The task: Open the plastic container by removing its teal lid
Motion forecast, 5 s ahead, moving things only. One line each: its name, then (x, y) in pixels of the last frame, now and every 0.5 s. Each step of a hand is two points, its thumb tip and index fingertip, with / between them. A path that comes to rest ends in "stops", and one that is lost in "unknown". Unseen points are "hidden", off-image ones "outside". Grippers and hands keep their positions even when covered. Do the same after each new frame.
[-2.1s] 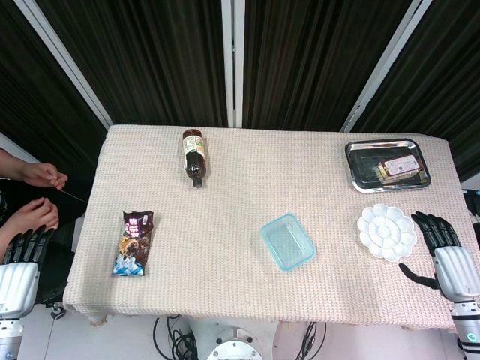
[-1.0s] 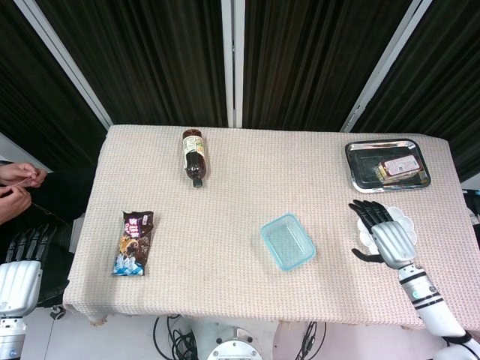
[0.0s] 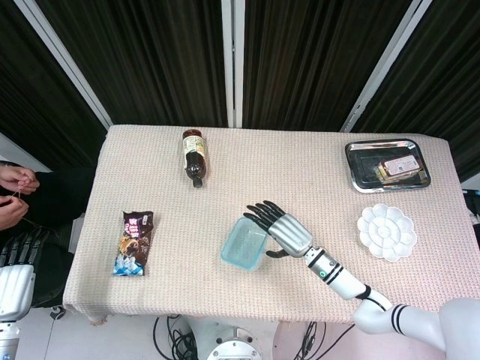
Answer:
teal lid: (245, 243) (254, 247) (243, 241) (238, 224) (240, 223) (240, 224) (243, 230) stops
clear plastic container: (245, 245) (254, 248) (243, 241) (238, 226) (240, 224) (240, 225) (243, 232) stops
left robot hand: (61, 286)/(49, 231) (66, 284)/(53, 229) (66, 284)/(53, 229) (68, 281)/(56, 226) (69, 281)/(58, 226) (71, 281)/(60, 225) (83, 276)/(76, 221) (135, 263)/(151, 212) (204, 259)/(235, 216) (225, 252)/(250, 210) (226, 249)/(250, 208)
right robot hand: (266, 253)/(244, 214) (277, 266)/(252, 227) (249, 260)/(224, 222) (233, 242)/(211, 203) (249, 217)/(231, 191) (257, 205)/(237, 186) (270, 216)/(251, 194) (283, 217)/(276, 176) (323, 222)/(324, 178) (324, 228)/(324, 184) (320, 232)/(318, 190)
human hand on the left: (10, 198)/(18, 198) (17, 203)/(35, 210) (11, 198)/(17, 190) (17, 203)/(22, 198) (12, 200)/(16, 197) (9, 200)/(13, 198) (7, 199)/(11, 196) (19, 196)/(25, 196) (22, 199)/(29, 201) (24, 201)/(31, 205) (21, 201)/(27, 204)
human hand on the right: (19, 188)/(21, 191) (18, 187)/(20, 191) (6, 194)/(10, 196) (6, 198)/(12, 200) (8, 193)/(13, 196) (4, 196)/(10, 199) (5, 194)/(9, 197) (20, 190)/(27, 197) (26, 195)/(32, 202) (22, 196)/(28, 200) (15, 196)/(19, 200)

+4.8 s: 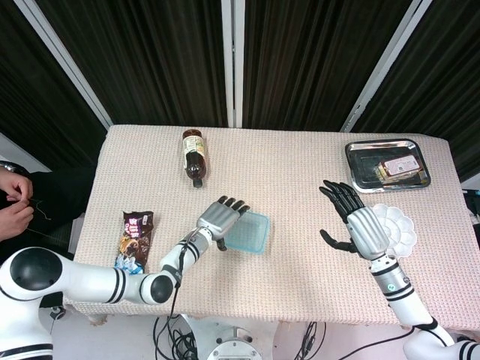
left robot hand: (226, 249)/(250, 208) (228, 250)/(250, 208) (232, 251)/(252, 210) (236, 254)/(253, 213) (236, 256)/(254, 214) stops
right robot hand: (321, 231)/(319, 188) (318, 235)/(316, 193) (296, 254)/(288, 214) (277, 263)/(268, 223) (273, 262)/(261, 226) (270, 261)/(255, 228) (267, 262)/(251, 231) (264, 261)/(247, 230) (264, 260)/(247, 229) (264, 259)/(248, 228) (264, 258)/(250, 226)
human hand on the left: (25, 202)/(31, 207) (13, 201)/(18, 199) (10, 198)/(16, 196) (22, 200)/(26, 205) (21, 201)/(27, 205) (24, 204)/(31, 208) (14, 203)/(18, 202) (11, 201)/(16, 199) (15, 200)/(19, 203) stops
human hand on the right: (19, 197)/(24, 201) (6, 194)/(10, 198) (6, 193)/(12, 195) (21, 193)/(27, 199) (20, 196)/(26, 200) (18, 198)/(23, 201) (9, 198)/(13, 199) (9, 196)/(15, 197) (16, 196)/(23, 200) (21, 197)/(28, 204) (21, 196)/(29, 206)

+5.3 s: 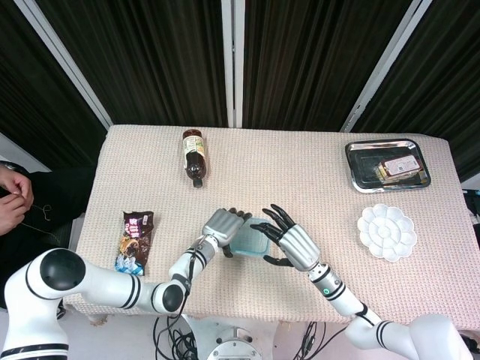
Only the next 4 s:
teal lid: (245, 236) (245, 236) (244, 236) (247, 235) (267, 237) (329, 213) (330, 198) (324, 187) (324, 187)
clear plastic container: (245, 238) (245, 238) (245, 240) (247, 242) (248, 248) stops
left robot hand: (232, 256)/(251, 215) (233, 257)/(252, 216) (233, 260)/(253, 216) (230, 258)/(250, 214) (214, 247)/(232, 202) (184, 232)/(193, 184) (147, 227)/(150, 178) (102, 229)/(95, 177) (76, 238)/(64, 184)
right robot hand: (264, 257)/(250, 226) (263, 256)/(251, 229) (259, 250)/(255, 241) (262, 244)/(257, 241) (282, 231)/(276, 228) (332, 204)/(325, 202) (340, 190)/(337, 175) (366, 199)/(370, 160) (403, 222)/(412, 178)
human hand on the left: (18, 196)/(24, 200) (18, 194)/(25, 197) (19, 194)/(25, 197) (21, 197)/(28, 201) (9, 196)/(14, 194) (12, 196)/(17, 194) (16, 196)/(23, 197) stops
human hand on the right: (20, 195)/(28, 205) (18, 193)/(29, 202) (19, 193)/(31, 205) (16, 196)/(32, 203) (6, 194)/(14, 193) (9, 191)/(20, 194) (20, 194)/(29, 202) (23, 195)/(32, 202) (20, 192)/(30, 195)

